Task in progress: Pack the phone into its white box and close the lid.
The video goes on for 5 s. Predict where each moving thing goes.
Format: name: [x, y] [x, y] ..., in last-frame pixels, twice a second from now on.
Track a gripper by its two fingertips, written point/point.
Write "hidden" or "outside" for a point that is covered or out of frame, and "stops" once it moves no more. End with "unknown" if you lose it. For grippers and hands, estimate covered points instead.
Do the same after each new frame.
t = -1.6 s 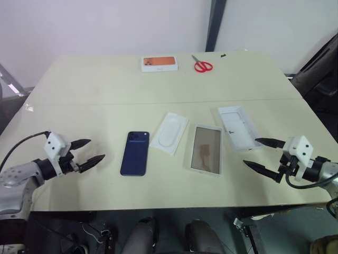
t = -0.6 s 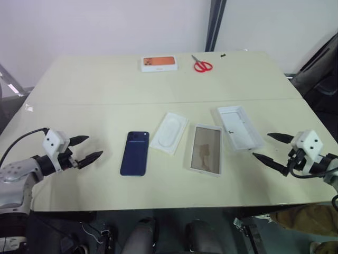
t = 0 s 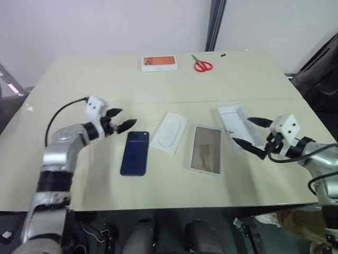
white moulded insert tray: [170, 133] [170, 133] [171, 133] [173, 129] [174, 118] [178, 113] [188, 117] [191, 128] [191, 130] [191, 132] [189, 134]
white box base with brown interior: [207, 150] [207, 150] [207, 150] [207, 150] [205, 147] [199, 140] [190, 135] [191, 134] [191, 134] [191, 135] [189, 137]
left gripper: [123, 110]/[137, 120] [147, 121]/[153, 128] [172, 133]/[169, 135] [166, 130]/[164, 131] [165, 120]/[164, 121] [169, 116]/[167, 117] [179, 119]/[177, 120] [179, 123]/[178, 127] [154, 115]/[161, 124] [142, 114]/[152, 127] [142, 114]/[152, 127]
right gripper: [247, 119]/[232, 138] [242, 120]/[227, 139] [237, 122]/[222, 141] [229, 128]/[216, 148] [202, 151]/[196, 168] [194, 156]/[193, 163] [192, 144]/[191, 162] [210, 136]/[206, 152] [191, 134]/[191, 139] [184, 141]/[184, 145] [184, 144]/[183, 155]

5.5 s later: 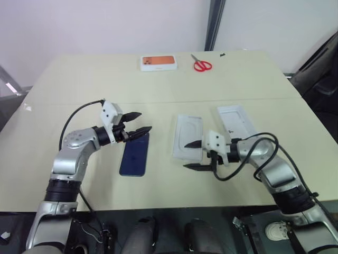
white moulded insert tray: [188, 137] [187, 139] [186, 143] [185, 146] stops
white box base with brown interior: [188, 139] [187, 141] [186, 144] [185, 147] stops
left gripper: [142, 114]/[152, 127] [141, 113]/[152, 127] [141, 114]/[152, 127] [141, 115]/[152, 129] [134, 128]/[140, 137] [127, 140]/[129, 146] [124, 151]/[121, 153] [130, 149]/[126, 152] [136, 148]/[131, 151] [138, 146]/[133, 149] [141, 144]/[135, 148]
right gripper: [184, 147]/[183, 166] [185, 156]/[183, 170] [186, 162]/[186, 170] [186, 166]/[186, 169] [172, 159]/[172, 166] [158, 153]/[157, 162] [148, 151]/[147, 155] [150, 150]/[149, 153] [151, 148]/[151, 151] stops

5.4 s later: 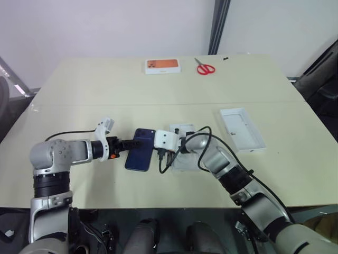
dark blue phone: [140, 149] [139, 151] [138, 152] [137, 153] [137, 154] [138, 154] [138, 152] [135, 151] [126, 142] [130, 144] [133, 145]
left gripper: [143, 143]/[137, 147] [148, 145]/[142, 148] [149, 146]/[143, 149] [143, 145]/[138, 149] [141, 146]/[136, 151] [139, 150]/[135, 153] [138, 152]/[136, 153] [136, 150]/[133, 152] [125, 141]/[123, 143] [129, 143]/[127, 145] [132, 144]/[130, 146]
right gripper: [153, 147]/[153, 149] [151, 148]/[151, 150] [149, 148]/[149, 150] [149, 148]/[149, 150] [149, 148]/[149, 150] [149, 148]/[149, 150] [150, 149]/[150, 151] [152, 147]/[151, 152] [161, 137]/[158, 155] [174, 151]/[173, 164] [179, 163]/[179, 169]

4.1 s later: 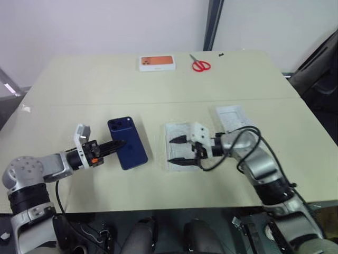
dark blue phone: [128, 143] [131, 144] [134, 145] [136, 139] [144, 130] [159, 134] [166, 139] [168, 140] [170, 141] [181, 142] [194, 143]
white moulded insert tray: [181, 146] [181, 146] [180, 146] [174, 143] [165, 142] [166, 141] [167, 141] [168, 141] [170, 141] [181, 143] [194, 143]
white box base with brown interior: [181, 147] [181, 147] [180, 147] [174, 144] [165, 143] [166, 142] [167, 142] [168, 142] [171, 142] [181, 143] [194, 144]
left gripper: [126, 142]/[124, 144] [129, 143]/[127, 145] [132, 144]/[130, 146] [134, 138]/[132, 141] [143, 129]/[141, 131] [155, 131]/[152, 135] [157, 132]/[152, 137] [149, 132]/[147, 136] [152, 134]/[151, 136] [167, 137]/[166, 139] [179, 139]/[178, 141]
right gripper: [169, 142]/[167, 161] [175, 153]/[174, 165] [181, 165]/[180, 170] [174, 164]/[174, 166] [171, 156]/[170, 163] [186, 148]/[184, 161] [190, 146]/[188, 157] [186, 143]/[186, 148] [184, 140]/[185, 142] [195, 139]/[196, 141] [208, 138]/[208, 139]

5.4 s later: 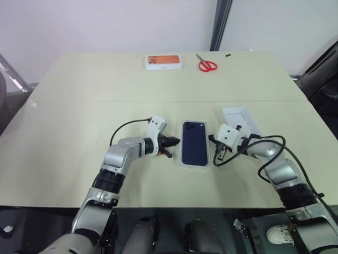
white box lid: [240, 128] [240, 128] [240, 128] [240, 128] [240, 128] [240, 127] [240, 124] [181, 117] [174, 117] stops
left gripper: [180, 140]/[179, 141] [174, 138]/[176, 140] [165, 135]/[171, 139] [153, 119]/[161, 135] [156, 128]/[163, 146] [159, 128]/[167, 146] [155, 128]/[163, 146] [148, 121]/[158, 137] [144, 119]/[155, 134] [146, 116]/[157, 132] [148, 116]/[158, 131]
right gripper: [209, 136]/[209, 138] [214, 129]/[211, 134] [220, 121]/[214, 128] [226, 134]/[222, 134] [229, 133]/[222, 135] [225, 132]/[220, 134] [223, 127]/[221, 128] [189, 101]/[184, 97] [194, 110]/[187, 105] [177, 117]/[175, 125] [180, 120]/[180, 137]

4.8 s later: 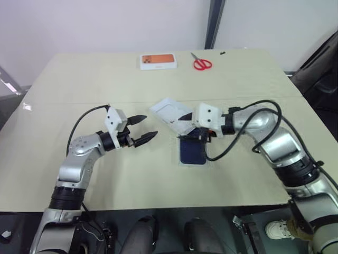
white box lid: [176, 117] [176, 117] [181, 113] [198, 115] [230, 142] [245, 155] [247, 157] [247, 157] [247, 157] [246, 156] [244, 154]
left gripper: [147, 116]/[158, 132] [148, 116]/[159, 131] [148, 116]/[160, 130] [149, 115]/[160, 130] [149, 115]/[161, 129] [150, 115]/[161, 129] [150, 116]/[162, 129] [151, 117]/[162, 130] stops
right gripper: [178, 120]/[177, 137] [182, 121]/[184, 137] [189, 126]/[191, 134] [205, 134]/[206, 136] [237, 164]/[238, 167] [245, 149]/[239, 159] [240, 133]/[226, 146] [239, 149]/[221, 158] [237, 154]/[219, 160] [233, 159]/[224, 164] [230, 160]/[227, 163]

